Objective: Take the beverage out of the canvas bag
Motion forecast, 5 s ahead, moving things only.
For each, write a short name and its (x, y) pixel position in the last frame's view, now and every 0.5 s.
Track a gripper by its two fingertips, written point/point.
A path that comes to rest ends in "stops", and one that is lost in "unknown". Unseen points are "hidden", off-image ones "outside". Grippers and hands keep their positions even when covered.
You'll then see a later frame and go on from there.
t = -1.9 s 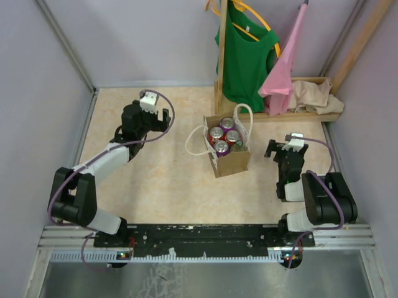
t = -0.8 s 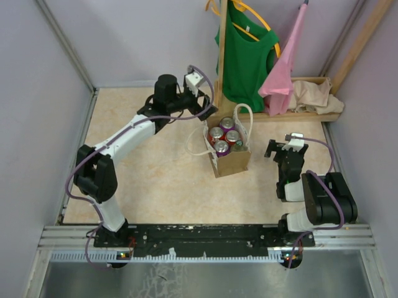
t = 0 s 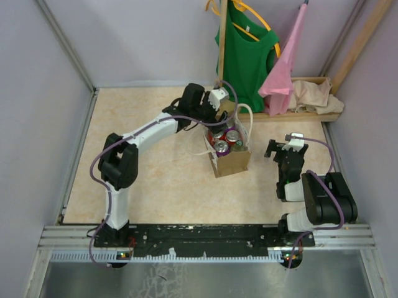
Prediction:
robot's left gripper: (217, 114)/(228, 128) (215, 115)/(227, 129) (215, 119)/(227, 133) (216, 109)/(229, 124) (219, 117)/(228, 128) (215, 127)/(225, 138) (212, 126)/(223, 137) (213, 127)/(223, 137) (209, 129)/(221, 141) stops

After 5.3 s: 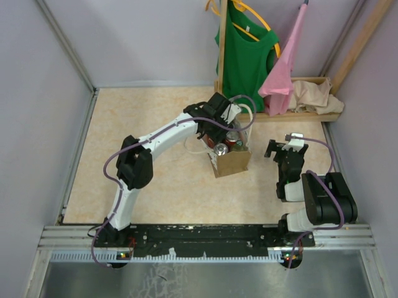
red cola can: (213, 138) (212, 132) hidden hidden (160, 106) (160, 113) stops
robot's left gripper: (210, 129)/(220, 140) (208, 117)/(219, 128) (204, 97)/(216, 110) (172, 80)/(186, 90) (150, 99)/(165, 103) (152, 106)/(165, 108) (149, 108)/(163, 110) (148, 108)/(163, 111) (145, 107)/(164, 111) (141, 86)/(163, 90) (203, 97)/(213, 106)

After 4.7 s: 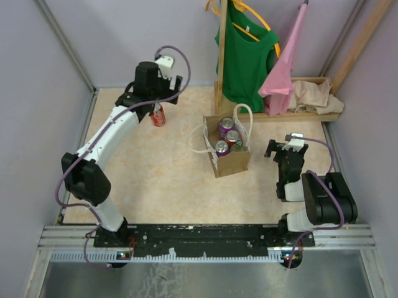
robot's left gripper: (159, 86)/(179, 93) (211, 104)/(220, 113) (221, 114)/(231, 124) (224, 117)/(235, 128) (221, 119)/(234, 131) (223, 117)/(235, 129) (223, 118)/(235, 128) (222, 118)/(234, 128) (220, 119)/(233, 129) (219, 125)/(230, 134) (218, 125)/(228, 133)

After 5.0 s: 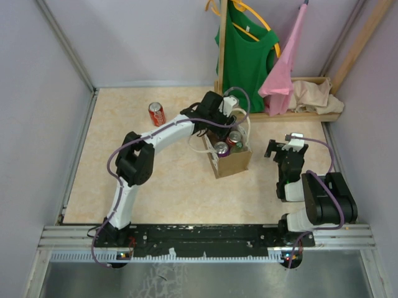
purple soda can: (223, 130) (220, 120) (209, 94) (189, 86) (181, 96) (180, 99) (179, 107) (178, 115) stops
robot's left gripper: (217, 125)/(228, 133) (212, 116)/(223, 126) (202, 84)/(215, 94) (177, 73)/(190, 80) (175, 88)/(187, 94) (175, 91)/(187, 96) (174, 95)/(186, 100) (174, 108)/(185, 113) (173, 108)/(185, 113) (173, 110)/(185, 114) (172, 111)/(188, 116)

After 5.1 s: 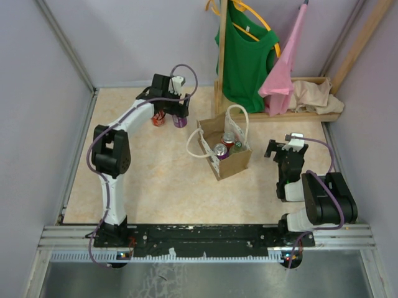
robot's left gripper: (172, 109)/(188, 114) (174, 89)/(192, 96) (175, 85)/(194, 94) (186, 87)/(203, 99) (207, 101)/(219, 116) (218, 113)/(228, 131) (222, 122)/(231, 139) (223, 125)/(232, 141) (223, 125)/(232, 142) (222, 123)/(232, 140) (222, 122)/(234, 139)

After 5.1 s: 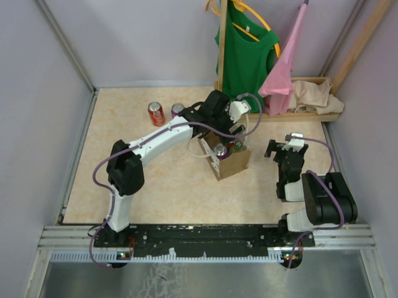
red cola can: (228, 141) (228, 141) hidden hidden hidden (228, 140) (229, 135) (223, 124) (209, 113) (181, 105) (168, 124)
robot's left gripper: (223, 123)/(234, 140) (224, 127)/(235, 144) (223, 133)/(234, 149) (226, 135)/(233, 146) (226, 135)/(234, 147) (225, 132)/(233, 144) (227, 122)/(235, 134) (224, 116)/(232, 129) (206, 91)/(217, 103) (173, 81)/(186, 90) (161, 113)/(175, 119)

